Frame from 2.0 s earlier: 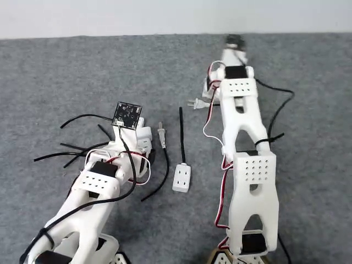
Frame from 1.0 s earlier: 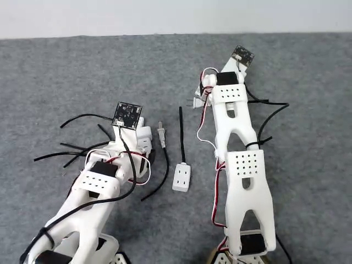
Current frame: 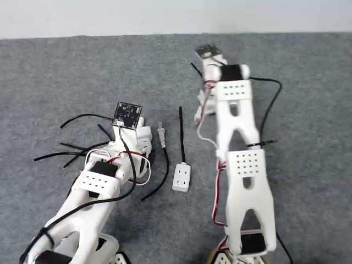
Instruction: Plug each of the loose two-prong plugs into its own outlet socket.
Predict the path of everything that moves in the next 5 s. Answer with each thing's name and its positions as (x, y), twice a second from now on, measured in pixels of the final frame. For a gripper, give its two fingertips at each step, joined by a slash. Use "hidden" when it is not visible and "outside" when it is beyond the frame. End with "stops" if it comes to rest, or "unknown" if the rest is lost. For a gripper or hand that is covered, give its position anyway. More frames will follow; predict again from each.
white two-prong plug with black cord: (202, 97) (202, 97) (205, 98) (213, 98) (212, 98) (212, 98) (214, 90) (209, 83) (181, 97) (171, 125) (177, 130)
left gripper: (131, 151)/(152, 153) (131, 151)/(152, 153) (131, 151)/(152, 153) (131, 151)/(152, 153) (131, 151)/(152, 153) (131, 151)/(152, 153) (130, 146)/(150, 149) (128, 141)/(146, 148) (127, 142)/(140, 157) (127, 143)/(139, 158) (127, 148)/(139, 162)
right gripper: (211, 107)/(203, 110) (225, 111)/(214, 112) (206, 112)/(195, 113) (217, 112)/(206, 111) (215, 113)/(203, 111) (212, 113)/(206, 112) (214, 107)/(208, 106) (212, 106)/(206, 106) (191, 129)/(184, 132) (186, 155)/(179, 157) (187, 156)/(181, 158)

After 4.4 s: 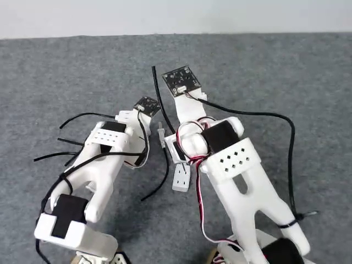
white two-prong plug with black cord: (170, 124) (175, 129) (181, 134) (186, 139) (186, 141) (187, 143) (186, 146) (186, 151) (194, 144) (228, 140) (241, 138)
white outlet socket with black cord: (182, 160) (182, 160) (182, 160) (182, 160) (182, 160) (182, 160) (182, 160) (186, 172) (186, 175) stops
left gripper: (127, 142)/(139, 157) (127, 147)/(139, 162) (127, 151)/(139, 166) (125, 156)/(137, 169) (114, 158)/(127, 169) (102, 161)/(118, 168) (98, 162)/(114, 168) (98, 162)/(114, 168) (98, 162)/(114, 168) (120, 173)/(137, 180) (160, 189)/(182, 196)
right gripper: (185, 155)/(179, 157) (187, 156)/(180, 158) (189, 157)/(182, 158) (190, 158)/(183, 159) (190, 160)/(183, 162) (190, 162)/(184, 164) (188, 165)/(181, 167) (190, 170)/(183, 172) (202, 169)/(196, 171) (232, 163)/(226, 163) (244, 159)/(237, 159)

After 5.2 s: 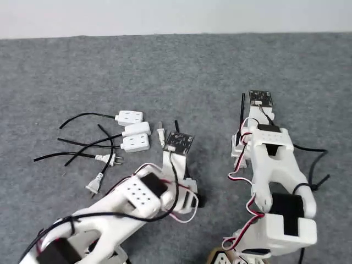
white two-prong plug with black cord: (241, 137) (241, 137) (241, 137) (241, 137) (241, 137) (241, 137) (242, 137) (242, 138) (242, 139) (242, 140) (216, 128)
white outlet socket with black cord: (186, 175) (188, 170) (189, 159) (183, 126) (181, 122) stops
left gripper: (177, 195)/(202, 202) (180, 188)/(199, 194) (182, 175)/(196, 179) (178, 142)/(193, 142) (177, 134)/(201, 130) (172, 135)/(197, 136) (118, 156)/(143, 156) (94, 166)/(119, 166) (93, 167)/(118, 167) (95, 168)/(120, 169) (102, 168)/(124, 175)
right gripper: (244, 158)/(238, 158) (244, 158)/(238, 158) (244, 158)/(238, 158) (244, 158)/(238, 158) (244, 158)/(238, 158) (244, 158)/(238, 158) (246, 158)/(237, 157) (247, 158)/(235, 157) (247, 159)/(234, 157) (245, 160)/(236, 159) (226, 155)/(219, 157)

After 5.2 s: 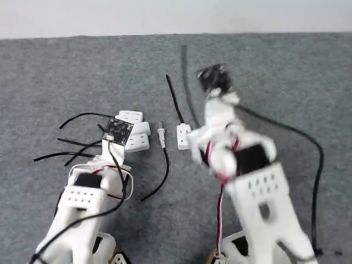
white two-prong plug with black cord: (198, 120) (155, 151) (165, 156) (177, 141) (185, 116) (185, 111) (191, 110) (190, 111) (187, 112) (184, 114) (186, 113)
left gripper: (106, 168)/(127, 178) (114, 156)/(130, 170) (115, 169)/(132, 184) (111, 174)/(127, 190) (104, 181)/(120, 198) (102, 186)/(116, 203) stops
right gripper: (215, 152)/(207, 155) (174, 178)/(168, 183) (176, 174)/(169, 179) (182, 159)/(176, 163) (188, 139)/(181, 142) (189, 135)/(182, 137) (193, 133)/(186, 136) (192, 134)/(186, 137) (190, 136)/(184, 138) stops

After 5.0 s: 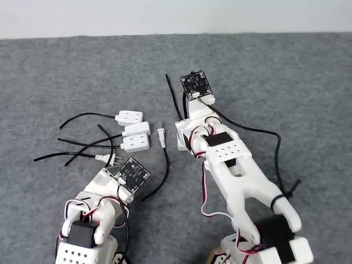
white two-prong plug with black cord: (186, 113) (186, 113) (178, 110) (181, 110) (200, 104) (231, 94) (311, 125) hidden hidden hidden hidden
white outlet socket with black cord: (181, 122) (181, 122) (179, 122) (180, 121) (197, 115) (224, 106) (306, 135) hidden hidden hidden hidden
left gripper: (102, 187)/(115, 203) (102, 187)/(115, 203) (102, 187)/(115, 203) (102, 187)/(115, 203) (102, 187)/(115, 203) (102, 187)/(115, 203) (102, 187)/(115, 203) (102, 187)/(115, 203) (102, 183)/(118, 198) (103, 172)/(124, 184) (103, 161)/(130, 169)
right gripper: (190, 137)/(183, 139) (189, 137)/(183, 139) (185, 135)/(179, 138) (181, 142)/(167, 146) (197, 138)/(181, 142) (227, 128)/(213, 129) (304, 156)/(290, 150) outside outside outside (310, 179)/(299, 171)

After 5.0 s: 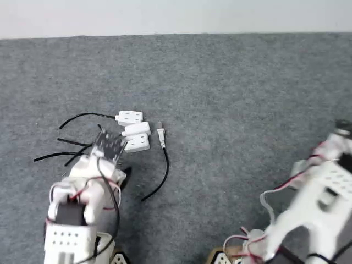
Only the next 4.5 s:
white outlet socket with black cord: (118, 137) (118, 137) (118, 137) (121, 133) (123, 130) stops
white outlet socket with black cord: (115, 144) (115, 144) (115, 143) (116, 142) (119, 140) (120, 138) (119, 134) stops
left gripper: (103, 161)/(130, 169) (113, 144)/(131, 161) (120, 135)/(132, 153) (124, 127)/(128, 149) (126, 129)/(131, 149) (130, 141)/(140, 159) (132, 155)/(143, 173) (121, 149)/(133, 171) (122, 145)/(128, 168) (123, 142)/(124, 166)
right gripper: (310, 179)/(299, 171) (277, 181)/(264, 176) (275, 179)/(262, 175) (273, 178)/(260, 174) stops

